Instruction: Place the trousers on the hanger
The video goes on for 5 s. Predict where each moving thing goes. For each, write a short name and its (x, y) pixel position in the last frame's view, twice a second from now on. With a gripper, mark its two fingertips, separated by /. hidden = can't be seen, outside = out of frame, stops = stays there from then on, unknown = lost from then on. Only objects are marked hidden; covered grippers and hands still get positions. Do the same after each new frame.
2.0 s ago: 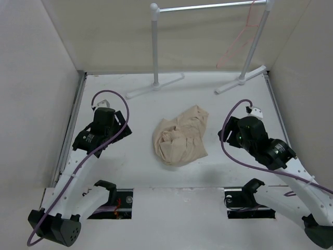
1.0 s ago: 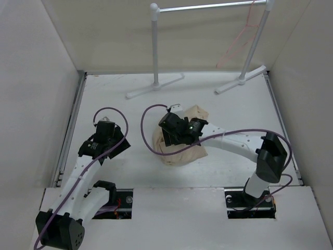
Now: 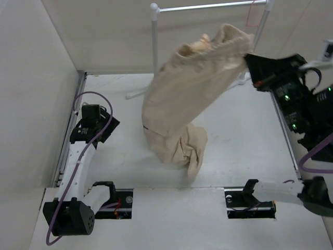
beige trousers: (187, 96) (197, 154) (196, 154) (159, 123) (150, 130) (159, 133) (159, 133) (162, 133) (174, 135) (178, 135) (178, 135)
robot's left gripper: (110, 133)/(118, 123) (138, 148)/(150, 143) (163, 146)/(168, 144) (119, 97)/(120, 96) (124, 90)/(125, 89) (117, 122)/(128, 116) (136, 150)/(145, 147) (146, 157)/(154, 155) (117, 152)/(124, 145) (94, 168)/(99, 158) (97, 168)/(98, 165)
robot's right gripper: (242, 53)/(242, 53) (250, 128)/(250, 128) (242, 127)/(242, 127) (227, 120)/(227, 120) (241, 116)/(241, 116) (248, 121)/(251, 126) (241, 148)/(246, 155) (246, 152)/(246, 152) (261, 141)/(266, 153) (230, 137)/(237, 144) (222, 140)/(230, 146)

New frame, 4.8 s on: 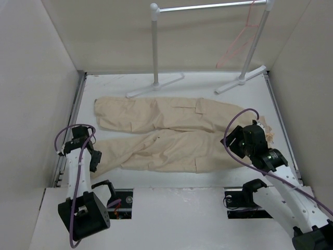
beige trousers: (178, 135) (178, 135) (178, 135) (178, 135) (177, 134) (176, 135) (176, 135) (173, 139) stops
robot's left gripper: (95, 170)/(98, 163) (94, 149)/(94, 148) (93, 159)/(98, 149) (94, 166)/(95, 164) (88, 125)/(89, 123) (79, 119)/(80, 117) (81, 128)/(82, 126) (72, 146)/(72, 144) (83, 133)/(85, 130) (93, 123)/(97, 117) (103, 126)/(103, 125)
robot's right gripper: (222, 140)/(230, 147) (224, 138)/(233, 144) (223, 138)/(232, 145) (217, 140)/(227, 146) (219, 139)/(229, 145) (220, 139)/(230, 146) (226, 136)/(236, 144) (226, 136)/(236, 145) (227, 135)/(238, 144) (232, 135)/(234, 137) (233, 132)/(239, 137)

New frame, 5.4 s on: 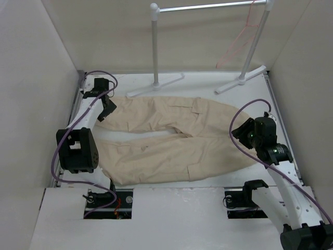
beige trousers: (172, 141) (171, 141) (171, 141) (170, 141) (169, 141) (169, 141) (172, 137) (174, 134) stops
robot's left gripper: (103, 119)/(110, 113) (87, 130)/(91, 121) (95, 124)/(96, 122) (86, 118)/(89, 108) (128, 131)/(136, 123) (132, 140)/(140, 133) (116, 149)/(123, 141) (100, 153)/(107, 144) (99, 176)/(103, 167) (104, 182)/(106, 175) (98, 171)/(99, 169)
robot's right gripper: (233, 131)/(239, 136) (231, 133)/(232, 135) (228, 132)/(236, 138) (251, 107)/(257, 115) (257, 119)/(263, 125) (255, 116)/(259, 121) (261, 103)/(261, 103) (261, 92)/(265, 103) (221, 105)/(226, 111) (219, 124)/(227, 131) (239, 136)/(247, 145)

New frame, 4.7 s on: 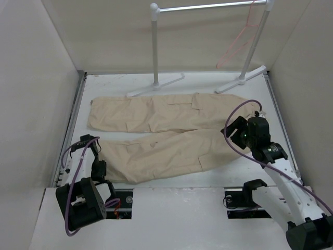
beige trousers: (174, 134) (174, 132) (174, 132) (175, 121) (174, 114) (173, 113) (173, 113) (173, 113) (172, 113) (171, 117) (169, 121)
robot's left gripper: (103, 182)/(104, 176) (97, 160)/(97, 158) (100, 155)/(101, 154) (86, 131)/(87, 130) (86, 95)/(87, 94) (89, 94)/(97, 87) (87, 129)/(90, 119) (94, 127)/(95, 122) (88, 125)/(89, 123) (85, 133)/(85, 132) (77, 137)/(79, 132)
robot's right gripper: (222, 130)/(231, 137) (247, 141)/(255, 151) (254, 147)/(255, 149) (258, 127)/(258, 127) (258, 90)/(258, 90) (248, 83)/(253, 90) (233, 107)/(236, 111) (225, 118)/(231, 124) (247, 122)/(252, 133) (256, 123)/(256, 123) (257, 133)/(258, 137)

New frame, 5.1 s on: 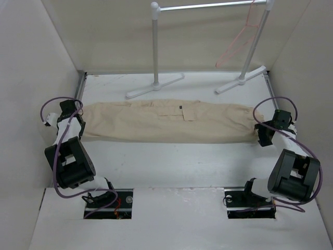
beige trousers: (169, 122) (169, 122) (170, 122) (213, 128) (196, 124) (176, 126) (172, 126) (168, 126) (159, 129) stops
robot's left gripper: (77, 138)/(80, 131) (120, 115)/(127, 108) (124, 128)/(131, 121) (144, 138)/(153, 133) (120, 133)/(127, 125) (105, 134)/(111, 125) (128, 120)/(134, 112) (132, 126)/(138, 120) (142, 116)/(150, 110) (175, 112)/(185, 109) (154, 122)/(163, 118)
robot's right gripper: (256, 129)/(259, 140) (261, 126)/(265, 141) (267, 126)/(267, 127) (289, 92)/(290, 92) (206, 72)/(207, 72) (127, 98)/(136, 99) (185, 92)/(187, 93) (202, 138)/(210, 141) (196, 139)/(201, 140) (199, 139)/(201, 139) (199, 136)/(206, 137)

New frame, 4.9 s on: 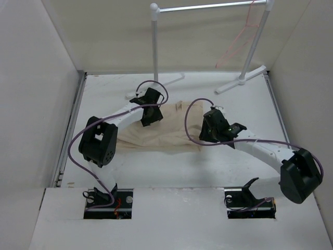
robot's left gripper: (151, 124)/(160, 120) (186, 107)/(195, 105) (190, 121)/(199, 119) (188, 124)/(197, 122) (188, 124)/(197, 122) (188, 124)/(196, 121) (188, 124)/(196, 122) (188, 125)/(197, 122) (187, 124)/(195, 121) (188, 124)/(196, 121) (181, 124)/(189, 120)
robot's right gripper: (200, 136)/(205, 137) (199, 137)/(201, 137) (205, 142)/(205, 142) (199, 138)/(206, 138) (192, 139)/(201, 139) (200, 152)/(200, 152) (202, 136)/(205, 136) (202, 139)/(203, 139) (205, 144)/(205, 144) (205, 156)/(211, 157) (195, 140)/(195, 140)

